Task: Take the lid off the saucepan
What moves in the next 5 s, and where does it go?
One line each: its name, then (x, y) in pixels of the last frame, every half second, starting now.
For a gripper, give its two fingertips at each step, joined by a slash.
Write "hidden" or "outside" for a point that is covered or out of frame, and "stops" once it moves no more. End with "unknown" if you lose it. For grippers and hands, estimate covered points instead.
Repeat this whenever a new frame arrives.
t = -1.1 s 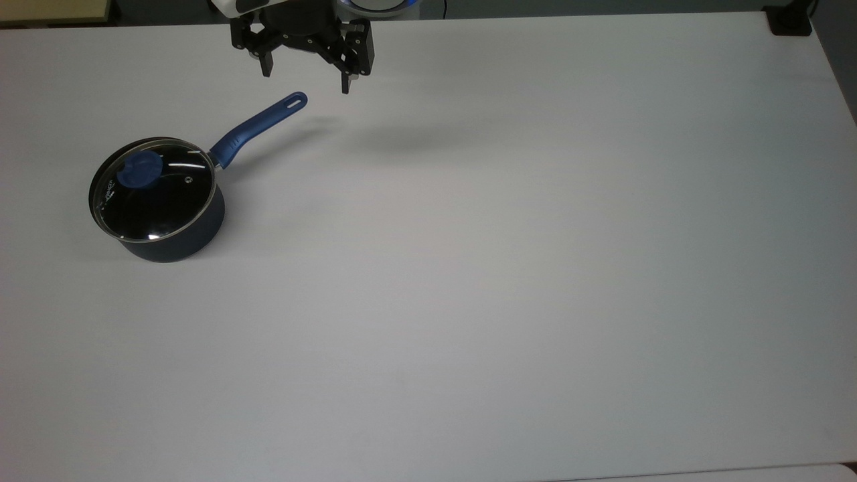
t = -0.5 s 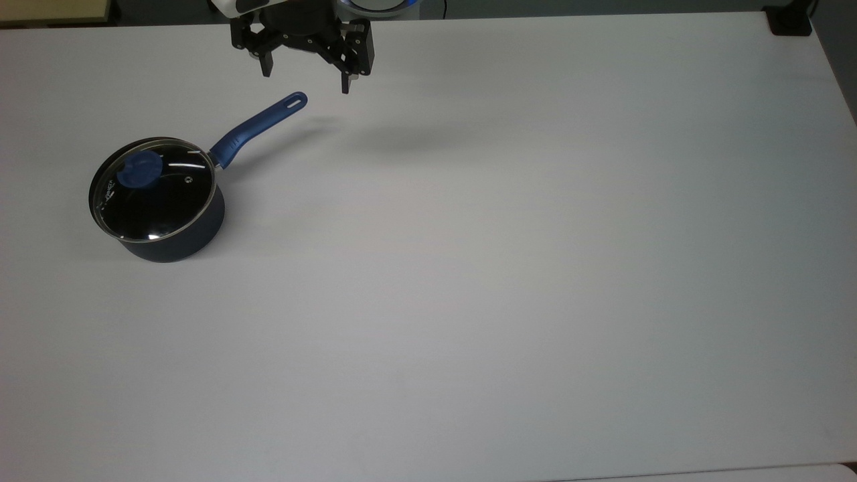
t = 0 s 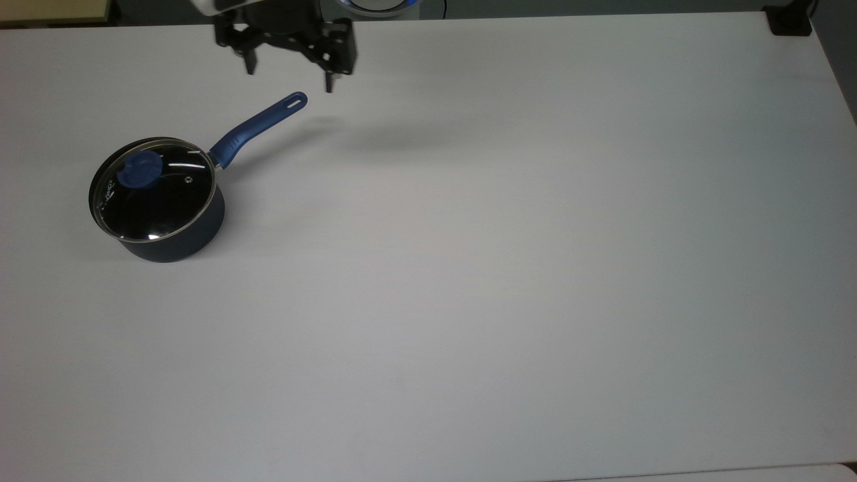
glass lid with blue knob: (153, 189) (153, 189) (153, 189) (153, 189) (153, 189) (153, 190) (152, 188) (163, 184) (207, 181) (291, 183) (369, 189)
gripper: (254, 70)/(325, 87) (131, 46)/(202, 64) (90, 90)/(159, 106) (96, 143)/(159, 155) (109, 164)/(170, 175) (122, 175)/(169, 182) (126, 177)/(164, 182) (122, 168)/(163, 173) (171, 169)/(215, 171) (264, 174)/(308, 173) (349, 176)/(389, 175)

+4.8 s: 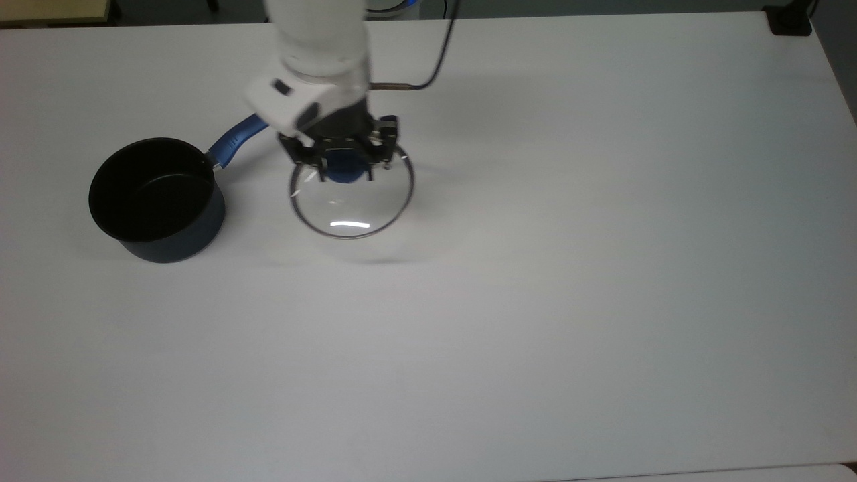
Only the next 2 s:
glass lid with blue knob: (352, 186) (395, 194) (395, 204) stops
gripper: (323, 176)/(365, 176) (373, 183)/(412, 182) (376, 195)/(411, 194) (367, 194)/(414, 192) (349, 179)/(410, 181)

